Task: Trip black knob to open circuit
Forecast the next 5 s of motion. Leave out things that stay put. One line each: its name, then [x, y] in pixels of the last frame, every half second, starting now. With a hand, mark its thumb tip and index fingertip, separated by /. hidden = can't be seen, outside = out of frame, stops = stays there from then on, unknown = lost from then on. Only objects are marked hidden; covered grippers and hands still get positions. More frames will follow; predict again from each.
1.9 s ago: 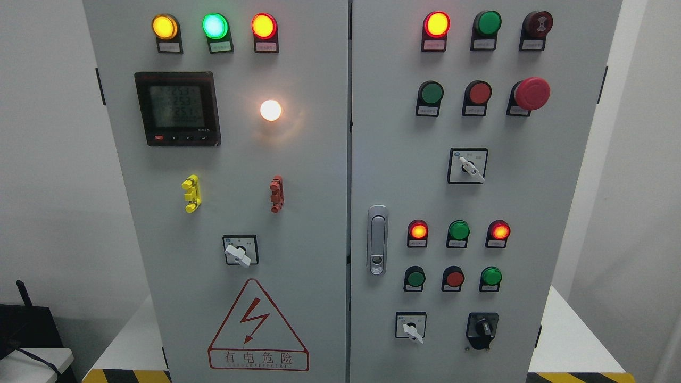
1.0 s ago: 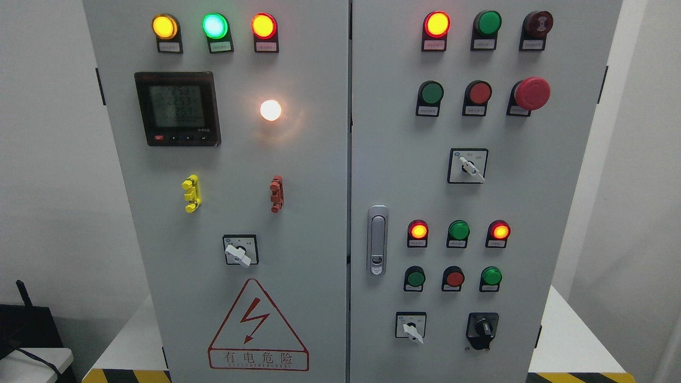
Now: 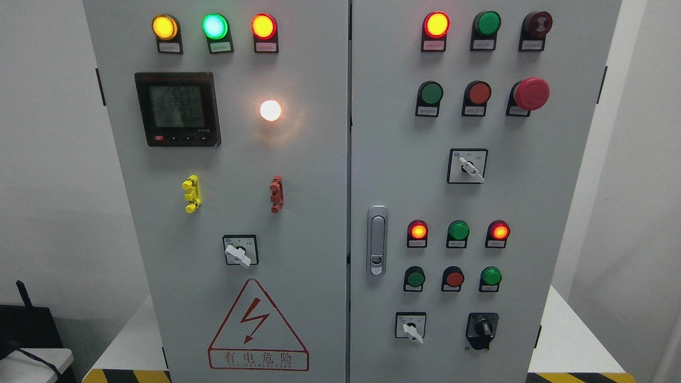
robot hand: outside outside outside outside outside outside outside outside [511, 382]/[529, 370] [497, 367]/[514, 356] [483, 352]/[500, 344]

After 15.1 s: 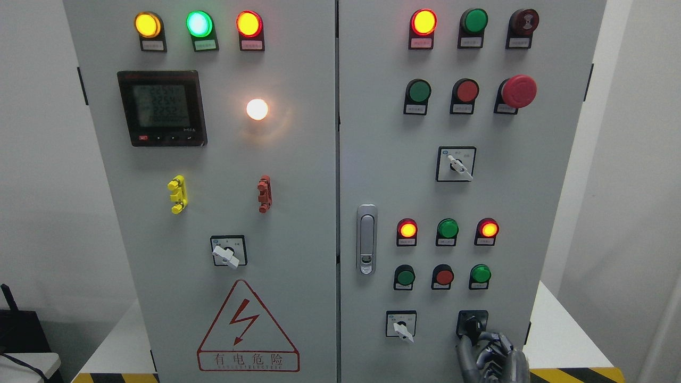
black rotary knob: [473, 328] [471, 327] [469, 326] [468, 326] [467, 325] [465, 324] stops
robot hand: [465, 336]/[479, 335] [463, 335]/[477, 335] [461, 334]/[476, 334] [459, 333]/[474, 334] [457, 332]/[473, 334] [455, 331]/[472, 333] stops

